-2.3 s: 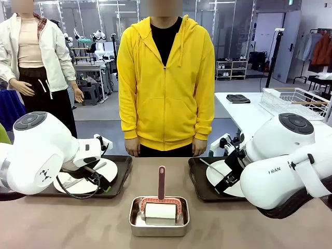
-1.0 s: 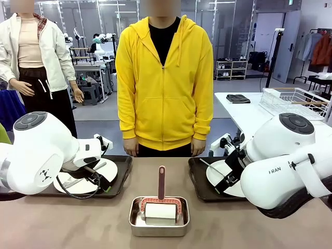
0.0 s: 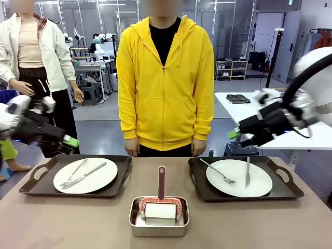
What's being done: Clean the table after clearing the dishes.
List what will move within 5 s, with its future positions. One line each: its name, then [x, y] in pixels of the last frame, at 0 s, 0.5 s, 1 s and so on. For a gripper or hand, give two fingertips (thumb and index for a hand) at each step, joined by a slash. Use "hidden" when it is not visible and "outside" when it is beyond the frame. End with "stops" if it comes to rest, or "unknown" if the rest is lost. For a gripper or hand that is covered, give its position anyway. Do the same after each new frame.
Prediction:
dark brown tray: [244, 179] [244, 179] [244, 179] [244, 179] [244, 179] [239, 177] [228, 162] [217, 140] [222, 125] [238, 113] [244, 110]
white plate: [239, 178] [239, 178] [239, 178] [239, 178] [239, 178] [235, 176] [224, 161] [213, 139] [220, 124] [237, 113] [243, 110]
silver fork: [218, 172] [218, 172] [218, 172] [218, 172] [218, 172] [215, 170] [208, 158] [201, 140] [211, 125] [232, 113] [239, 110]
silver knife: [248, 173] [248, 173] [248, 173] [248, 173] [248, 173] [245, 171] [232, 157] [218, 136] [221, 121] [237, 110] [243, 108]
hand on the left: [139, 153]/[136, 157] [138, 154]/[135, 157] [136, 154]/[133, 157] [155, 149]/[154, 153] [178, 152]/[178, 162] [188, 160]/[184, 176] [188, 149]/[185, 165] [188, 132]/[188, 148] [206, 121]/[207, 133] [236, 114]/[237, 122] [243, 111]/[245, 117]
hand on the right: [192, 153]/[194, 156] [190, 152]/[192, 155] [189, 151]/[190, 155] [217, 146]/[220, 150] [262, 154]/[268, 159] [276, 159]/[282, 165] [254, 142]/[258, 147] [227, 121]/[232, 125] outside outside outside
robot's left gripper: [81, 148]/[75, 154] [18, 144]/[20, 159] outside outside stops
robot's right gripper: [238, 147]/[226, 139] [307, 147]/[303, 129] outside outside outside outside outside outside [324, 123]/[316, 106] [228, 114]/[213, 110] [192, 125]/[179, 128]

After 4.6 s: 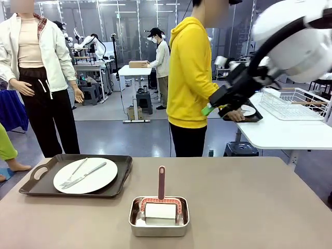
dark brown tray: [241, 110] [244, 110] [248, 110] stops
white plate: [241, 110] [244, 110] [247, 110] stops
silver fork: [237, 111] [240, 110] [244, 109] [246, 108] [246, 108] [246, 108] [246, 108] [246, 108] hidden hidden hidden
silver knife: [240, 108] [244, 108] [247, 108] [249, 107] hidden hidden hidden hidden hidden hidden hidden
hand on the left: [242, 112]/[243, 119] [243, 111]/[245, 117] [244, 110]/[246, 114] [247, 107]/[249, 109] [251, 98]/[253, 101] [254, 93]/[255, 95] outside outside outside outside outside
robot's right gripper: [218, 116]/[203, 114] [187, 128]/[175, 133] [165, 145]/[157, 154] [164, 158]/[159, 168] [163, 157]/[159, 167] [163, 157]/[159, 167] [165, 162]/[162, 171] [162, 166]/[160, 175] [160, 177]/[159, 186] [162, 180]/[161, 187] [163, 185]/[163, 187]

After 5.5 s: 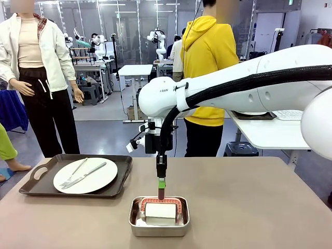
pink lint roller: [161, 201] [170, 188] [182, 177] [211, 175] [215, 176] [212, 174] [209, 172] [211, 181] [228, 181] [251, 172] [274, 164]
silver fork: hidden hidden [256, 80] [251, 80] [249, 77] hidden hidden [269, 67] [272, 90] stops
dark grey cloth: hidden hidden [250, 88] [253, 87] [251, 82] hidden hidden [231, 86] [229, 91] [232, 89] [235, 88]
hand on the left: outside outside [253, 82]/[253, 86] [249, 82]/[250, 85] [247, 78]/[246, 83] outside outside [266, 72]/[268, 74] [269, 85]/[270, 88] [264, 92]/[264, 96] [258, 99]/[258, 104]
hand on the right: outside outside outside [246, 78]/[251, 83] [245, 77]/[249, 81] outside outside [230, 82]/[232, 85] outside outside outside
robot's right gripper: [163, 186]/[162, 188] [167, 177]/[166, 180] [188, 160]/[185, 162] [226, 162]/[221, 161] [227, 168]/[222, 166] [227, 170]/[222, 167] [220, 165]/[215, 162] [221, 174]/[217, 171] [239, 175]/[235, 172] [279, 173]/[274, 170] [307, 170]/[302, 167]

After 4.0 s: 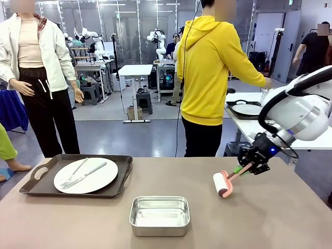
pink lint roller: [228, 181] [251, 172] [274, 164] [297, 155] [297, 156] [297, 157] [288, 150] [247, 148] [202, 162] [189, 170] [177, 179]
white plate: [250, 109] [250, 109] [250, 109] [251, 108] [251, 102] [250, 96] [252, 97] [278, 92] [307, 82] [306, 89] [306, 95]
dark grey cloth: [229, 91] [232, 89] [235, 88] [238, 86] [245, 91] [250, 92] [247, 90] [239, 92] hidden hidden [239, 91]
hand on the left: [269, 85]/[270, 88] [264, 92]/[264, 96] [258, 99]/[258, 104] [253, 106]/[252, 112] [252, 101]/[250, 106] [251, 96]/[248, 101] [253, 97]/[251, 102] [274, 94]/[271, 100] [300, 84]/[298, 90] [309, 83]/[310, 88] [309, 86]/[312, 91]
robot's right gripper: [239, 175]/[235, 172] [279, 173]/[274, 170] [307, 170]/[302, 167] [309, 146]/[304, 144] [310, 150]/[304, 147] [310, 148]/[304, 146] [308, 147]/[303, 145] [264, 127]/[261, 127] [196, 153]/[196, 156] [175, 161]/[175, 164] [180, 162]/[180, 165]

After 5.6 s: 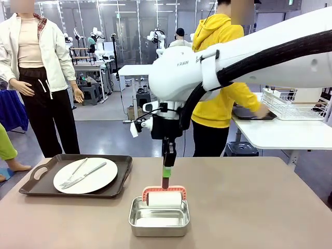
pink lint roller: [164, 190] [162, 196] [163, 202] stops
hand on the left: [269, 111]/[266, 117] [223, 137]/[228, 139] [217, 140]/[223, 141] [216, 139]/[221, 140] [214, 139]/[220, 139] [213, 137]/[218, 137] [195, 139]/[198, 141] [172, 143]/[173, 145] [150, 146]/[147, 149] [137, 145]/[135, 148] [143, 147]/[141, 151]
hand on the right: outside outside outside outside outside outside outside outside [198, 137]/[200, 141] [191, 144]/[193, 148] [195, 151]/[196, 155]
robot's right gripper: [166, 173]/[166, 176] [162, 180]/[162, 183] [163, 186]/[163, 190] [162, 178]/[161, 187] [165, 173]/[165, 184] [165, 173]/[165, 184] [165, 173]/[165, 184] [166, 160]/[161, 162] [205, 157]/[200, 142] [275, 157]/[275, 136] outside

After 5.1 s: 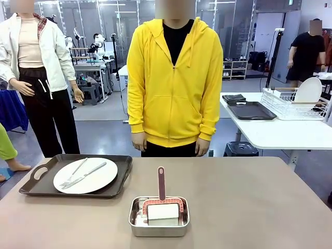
dark brown tray: [78, 176] [78, 176] [78, 176] [94, 169] [135, 149] [185, 121] [211, 108] [233, 106] [244, 108] [248, 109] [250, 109]
white plate: [86, 176] [86, 176] [86, 176] [100, 167] [137, 146] [184, 119] [210, 106] [229, 103] [239, 105] [244, 107] [250, 108]
silver fork: [74, 173] [74, 173] [74, 173] [88, 165] [126, 146] [178, 120] [198, 109] hidden hidden hidden [245, 107]
silver knife: [85, 176] [85, 176] [85, 176] [100, 167] [137, 146] [184, 118] [200, 108] hidden hidden hidden [250, 107]
hand on the left: [145, 148]/[143, 151] [101, 147]/[95, 151] [52, 154]/[44, 159] [52, 160]/[48, 170] [94, 144]/[95, 157] [172, 120]/[175, 131] [217, 106]/[220, 115] [243, 103]/[243, 110] [252, 107]/[251, 114] [254, 113]/[255, 117] [254, 118]/[260, 119]
hand on the right: [196, 153]/[198, 156] [169, 151]/[169, 157] [137, 154]/[140, 165] [137, 151]/[141, 164] [162, 133]/[169, 141] [185, 104]/[190, 109] [198, 90]/[199, 96] [209, 87]/[206, 91] outside outside outside
robot's left gripper: outside outside outside outside outside outside/[2, 145] [75, 139]/[76, 131] [125, 153]/[126, 138] [144, 166]/[148, 151] [145, 164]/[149, 149] [148, 165]/[151, 151]

